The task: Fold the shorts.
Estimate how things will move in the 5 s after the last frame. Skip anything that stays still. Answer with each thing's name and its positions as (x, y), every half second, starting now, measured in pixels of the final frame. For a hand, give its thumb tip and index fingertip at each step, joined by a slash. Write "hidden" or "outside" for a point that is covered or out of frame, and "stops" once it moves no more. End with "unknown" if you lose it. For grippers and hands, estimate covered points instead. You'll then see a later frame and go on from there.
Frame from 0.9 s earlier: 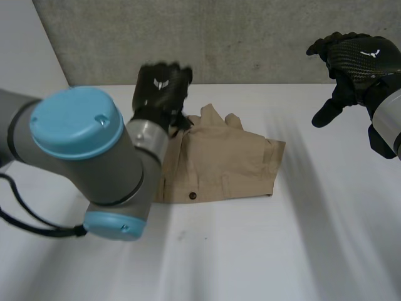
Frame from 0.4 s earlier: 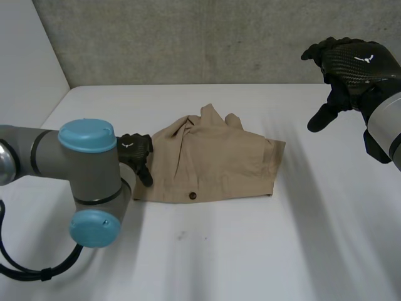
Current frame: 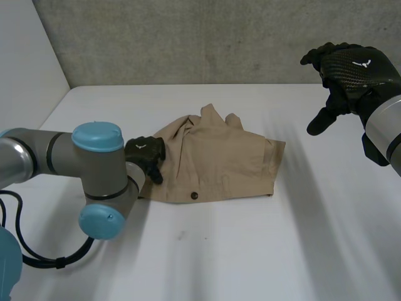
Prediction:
tan shorts: (211, 160) (199, 157) (157, 180) (137, 191) (137, 191) (140, 187) (214, 170) (243, 164) (241, 161) (236, 156) (235, 152)
left black-gloved robot hand: (159, 181)/(164, 156) (168, 137)/(171, 115) (236, 147)/(245, 101) (223, 153)/(232, 97) (137, 155)/(138, 100) (110, 158)/(107, 102) (109, 166)/(106, 108) (127, 173)/(134, 119) (134, 179)/(143, 129) (144, 195)/(155, 150) (143, 189)/(151, 165)
right black-gloved robot hand: (310, 132)/(302, 63) (319, 125)/(313, 54) (346, 105)/(347, 28) (324, 122)/(323, 58) (256, 175)/(246, 139) (242, 162)/(237, 146) (302, 126)/(300, 87) (306, 194)/(298, 145) (292, 205)/(288, 188) (293, 177)/(291, 163) (295, 167)/(294, 153)

